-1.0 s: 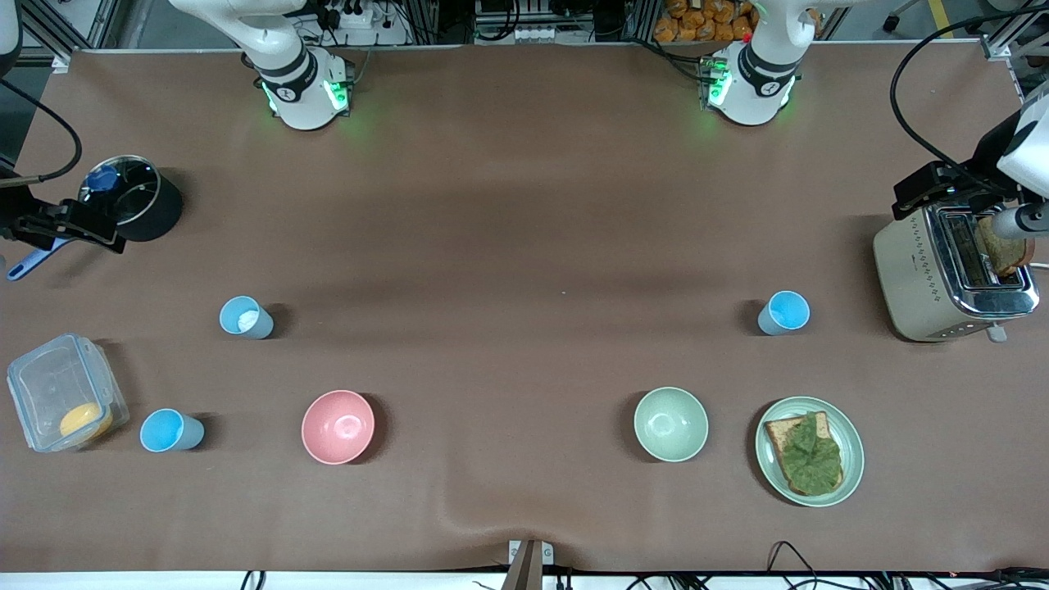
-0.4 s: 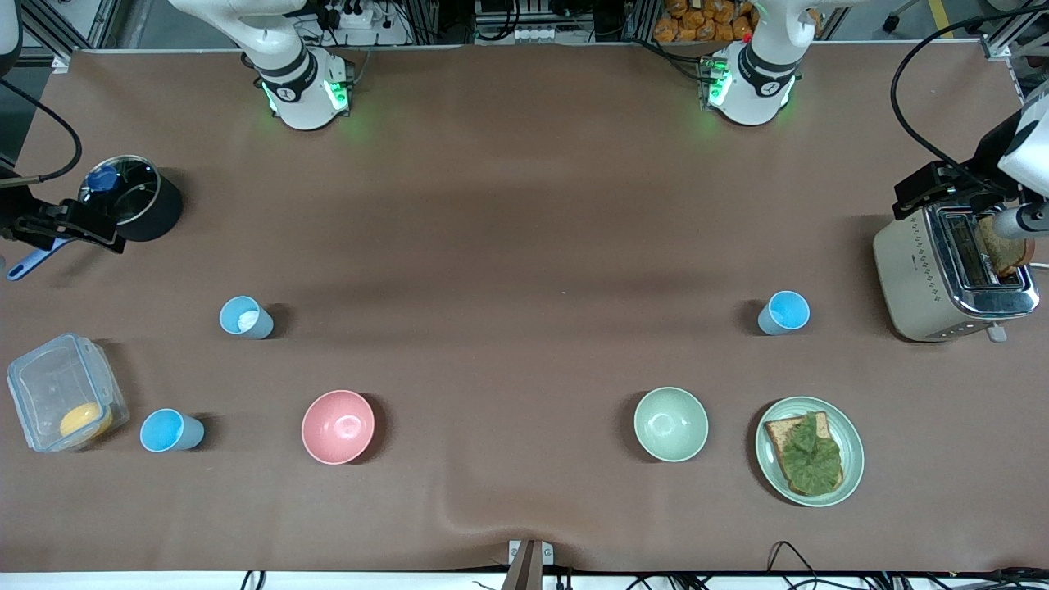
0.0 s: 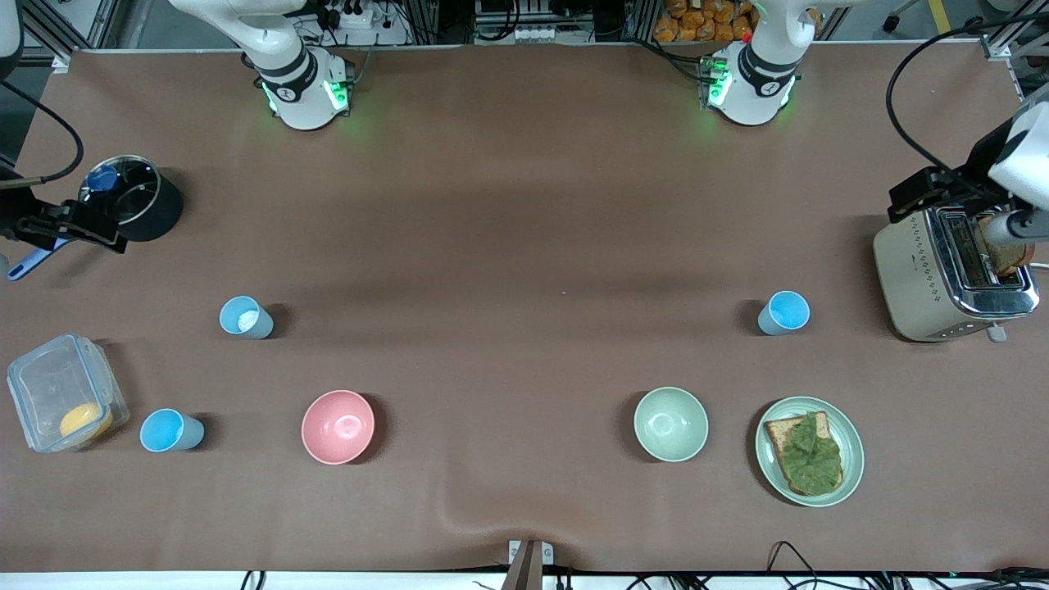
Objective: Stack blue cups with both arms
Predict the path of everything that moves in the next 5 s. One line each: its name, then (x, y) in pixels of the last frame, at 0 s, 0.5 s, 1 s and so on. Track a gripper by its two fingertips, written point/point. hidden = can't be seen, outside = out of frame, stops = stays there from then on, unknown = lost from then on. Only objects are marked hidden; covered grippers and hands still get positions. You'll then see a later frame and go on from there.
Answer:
pale blue cup: (246, 318) (246, 318) (246, 318) (246, 318) (246, 318) (247, 318) (261, 322) (321, 318) (401, 310) (449, 307) (479, 305)
bright blue cup: (783, 313) (783, 313) (783, 313) (783, 313) (783, 313) (783, 313) (783, 314) (790, 318) (797, 318) (798, 307) (759, 295)
robot's left gripper: (893, 219)/(961, 213) (856, 259)/(916, 254) (823, 275)/(876, 270) (801, 291)/(849, 287) (789, 306)/(834, 302) (786, 311)/(829, 306) (790, 313)/(809, 310) (805, 319)/(807, 319) (818, 320)/(820, 320) (820, 308)/(822, 308) (814, 297)/(816, 297)
robot's right gripper: (58, 245)/(123, 247) (131, 281)/(187, 277) (199, 330)/(248, 326) (223, 324)/(268, 320) (234, 318)/(278, 314) (251, 313)/(274, 311) (260, 318)/(262, 318) (317, 319)/(319, 319) (436, 302)/(438, 302) (486, 300)/(487, 300) (481, 301)/(502, 306)

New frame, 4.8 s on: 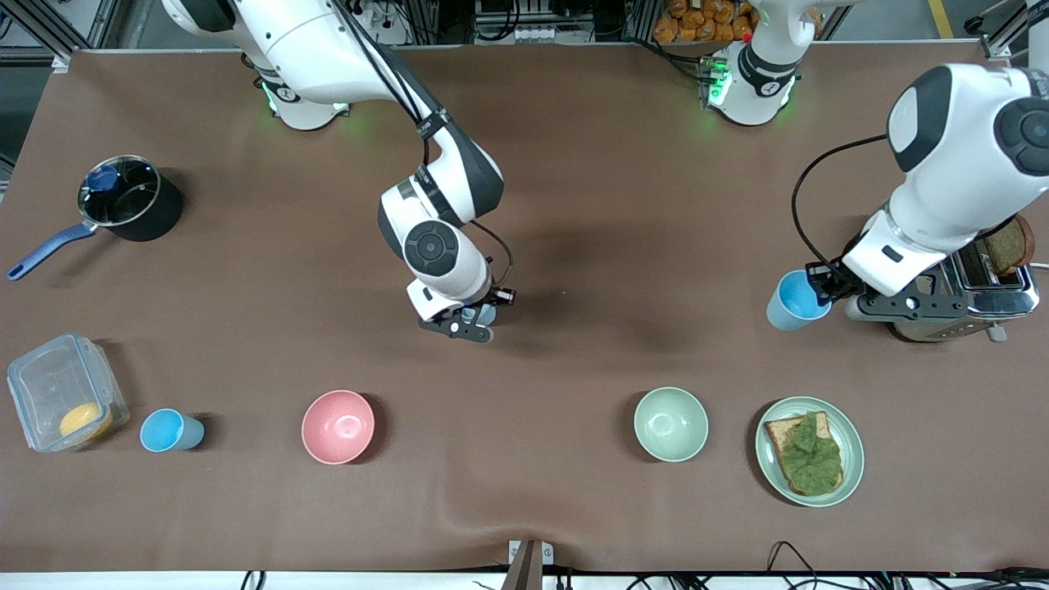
bright blue cup: (798, 300) (692, 285) (589, 273) (529, 279) (477, 287) (476, 294) stops
robot's left gripper: (821, 301)/(823, 301) (752, 289)/(754, 289) (604, 264)/(605, 263) (523, 266)/(524, 265) (493, 272)/(494, 271) (490, 280)/(491, 280) (481, 297)/(500, 287) (596, 314)/(649, 293) (735, 294)/(797, 281) (804, 276)/(869, 268) (858, 266)/(925, 259)
robot's right gripper: (486, 299)/(495, 301) (428, 304)/(470, 315) (327, 305)/(377, 316) (199, 306)/(254, 308) (71, 237)/(129, 242) (84, 208)/(144, 210) (84, 224)/(147, 224) (82, 227)/(145, 228) stops

